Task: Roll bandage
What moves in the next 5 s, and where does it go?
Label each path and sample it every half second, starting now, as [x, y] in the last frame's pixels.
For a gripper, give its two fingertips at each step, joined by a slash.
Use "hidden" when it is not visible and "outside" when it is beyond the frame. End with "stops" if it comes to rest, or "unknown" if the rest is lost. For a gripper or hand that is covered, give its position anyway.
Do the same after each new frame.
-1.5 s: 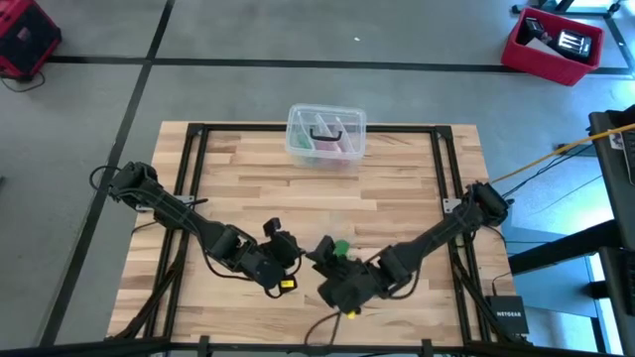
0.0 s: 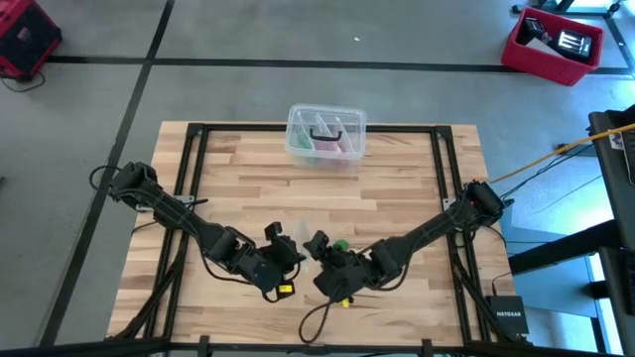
clear plastic bag: [305, 244] [300, 247] [296, 249] [294, 249] [299, 245] [306, 244] [312, 245] [314, 248] stops
robot's left gripper: [305, 256]/[305, 256] [298, 252]/[298, 252] [291, 247]/[291, 247] [291, 253]/[291, 253] [291, 253]/[291, 253] [309, 256]/[309, 256] [302, 257]/[302, 257] [299, 264]/[299, 264] stops
robot's right gripper: [312, 251]/[305, 243] [313, 255]/[312, 255] [298, 266]/[298, 265] [304, 266]/[304, 265] [305, 269]/[303, 256] [334, 275]/[330, 262] [350, 263]/[347, 252] [336, 235]/[338, 222] [316, 245]/[318, 232] [313, 258]/[314, 245] [328, 260]/[327, 247]

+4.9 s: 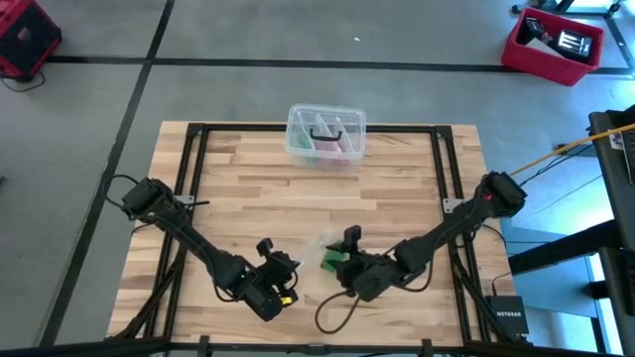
clear plastic bag: [316, 250] [313, 253] [309, 255] [306, 258] [308, 260] [311, 261] [312, 258] [310, 253] [302, 252] [296, 250] [295, 245]
robot's left gripper: [299, 262]/[299, 262] [298, 267]/[298, 267] [296, 275]/[296, 275] [293, 278]/[293, 278] [295, 275]/[295, 275] [295, 275]/[295, 275] [295, 276]/[295, 276] [299, 270]/[299, 270] [301, 266]/[301, 266] [300, 248]/[300, 248] [293, 240]/[293, 240]
robot's right gripper: [327, 258]/[327, 245] [324, 255]/[323, 242] [328, 244]/[328, 243] [320, 252]/[320, 249] [324, 259]/[324, 244] [303, 266]/[305, 250] [313, 296]/[310, 280] [306, 283]/[302, 270] [308, 273]/[306, 267] [307, 270]/[307, 270] [307, 267]/[307, 267]

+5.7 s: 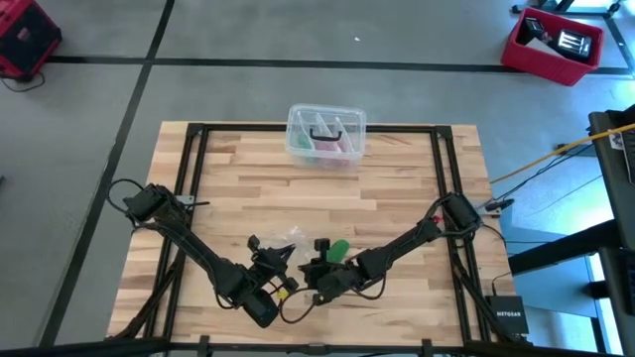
green bandage roll: [335, 255] [335, 255] [335, 255] [335, 255] [335, 255] [335, 255] [335, 255] [335, 255] [335, 255] [335, 255] [343, 268]
clear plastic bag: [288, 246] [284, 249] [289, 253] [294, 248] [298, 245] [297, 244] [298, 242] [301, 239] stops
robot's left gripper: [296, 244]/[296, 244] [294, 240]/[294, 240] [293, 251]/[295, 254] [298, 261]/[300, 268] [302, 257]/[303, 263] [303, 239]/[303, 240] [299, 245]/[300, 245] stops
robot's right gripper: [301, 268]/[301, 268] [300, 268]/[300, 268] [301, 268]/[301, 268] [301, 268]/[301, 268] [301, 268]/[301, 268] [300, 268]/[300, 268] [301, 271]/[301, 269] [309, 273]/[308, 257] [337, 266]/[333, 248] [336, 270]/[327, 256] [336, 269]/[333, 265]

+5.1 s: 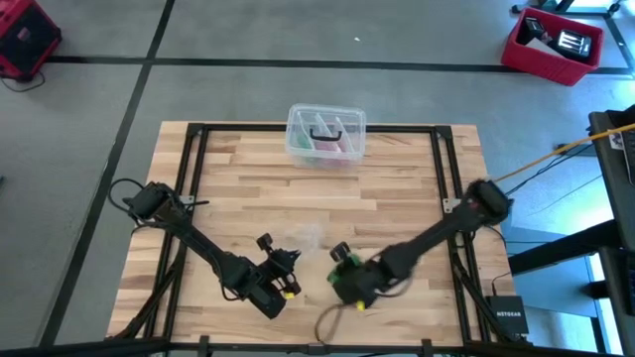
green bandage roll: [344, 271] [315, 300] [314, 300] [314, 300] [314, 299] [313, 299] [315, 297] [323, 292] [323, 287] [326, 270] [328, 263]
clear plastic bag: [305, 241] [321, 267] [324, 268] [326, 270] [326, 272] [323, 272] [316, 261] [323, 261] [319, 263] [322, 265] [329, 256]
robot's left gripper: [300, 250]/[300, 250] [311, 279]/[311, 279] [315, 280]/[315, 280] [316, 283]/[316, 284] [318, 283]/[318, 284] [319, 280]/[319, 280] [321, 283]/[321, 283] [322, 285]/[322, 285] [324, 287]/[324, 287] [326, 292]/[326, 292] [325, 292]/[325, 292]
robot's right gripper: [337, 275]/[335, 270] [312, 311]/[309, 306] [308, 315]/[305, 310] [313, 326]/[311, 321] [310, 312]/[308, 307] [308, 311]/[306, 307] [309, 309]/[308, 304] [318, 294]/[317, 289] [320, 285]/[318, 283] [317, 282]/[315, 283] [318, 265]/[318, 262]

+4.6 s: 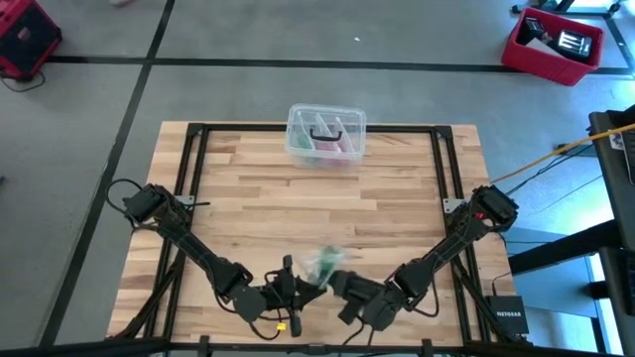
green bandage roll: [326, 266] [328, 263] [328, 278] [321, 277] [320, 277] [321, 278] [322, 279] [321, 276] [320, 274] stops
clear plastic bag: [323, 266] [330, 254] [326, 266] [321, 267] [320, 266] [320, 267] [320, 269] [320, 272] stops
robot's left gripper: [325, 294]/[325, 294] [327, 288]/[327, 288] [322, 281]/[322, 281] [304, 272]/[307, 280] [304, 268]/[307, 276] [308, 273]/[309, 276] [308, 287]/[308, 287] [319, 289]/[319, 289] [311, 285]/[312, 294] [292, 295]/[293, 303] [304, 287]/[306, 294]
robot's right gripper: [317, 272]/[316, 272] [317, 263]/[318, 259] [315, 280]/[315, 275] [316, 284]/[316, 279] [314, 283]/[314, 278] [314, 283]/[314, 278] [313, 282]/[313, 276] [315, 277]/[316, 272] [319, 285]/[319, 267] [318, 281]/[320, 261] [317, 280]/[320, 260]

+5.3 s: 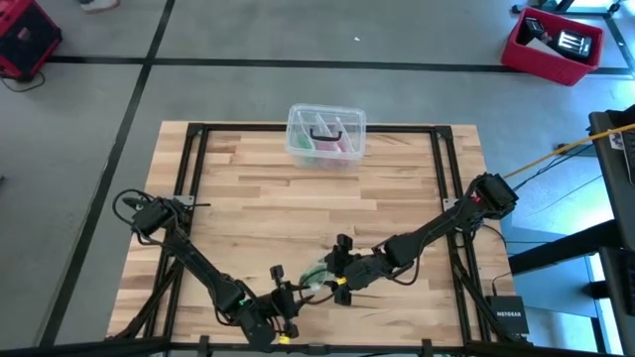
green bandage roll: [317, 273] [316, 274] [316, 274] [316, 274] [316, 275] [319, 273] [316, 283] [315, 295] [317, 292] [318, 289] [320, 287]
clear plastic bag: [317, 276] [316, 276] [316, 275] [316, 275] [316, 274] [319, 274] [316, 281] [315, 292] [317, 289] [318, 287] [320, 285]
robot's left gripper: [312, 287]/[314, 294] [310, 298]/[311, 306] [313, 284]/[314, 291] [314, 283]/[315, 290] [312, 280]/[313, 286] [311, 284]/[311, 285] [306, 292]/[307, 293] [303, 297]/[304, 298] [304, 297]/[304, 298] [305, 293]/[305, 295] [306, 292]/[307, 293]
robot's right gripper: [317, 280]/[320, 260] [318, 279]/[320, 260] [319, 281]/[321, 261] [317, 280]/[320, 261] [316, 281]/[320, 262] [323, 293]/[323, 274] [352, 285]/[349, 264] [337, 283]/[333, 263] [334, 276]/[334, 275] [343, 272]/[343, 270] [340, 292]/[334, 272]

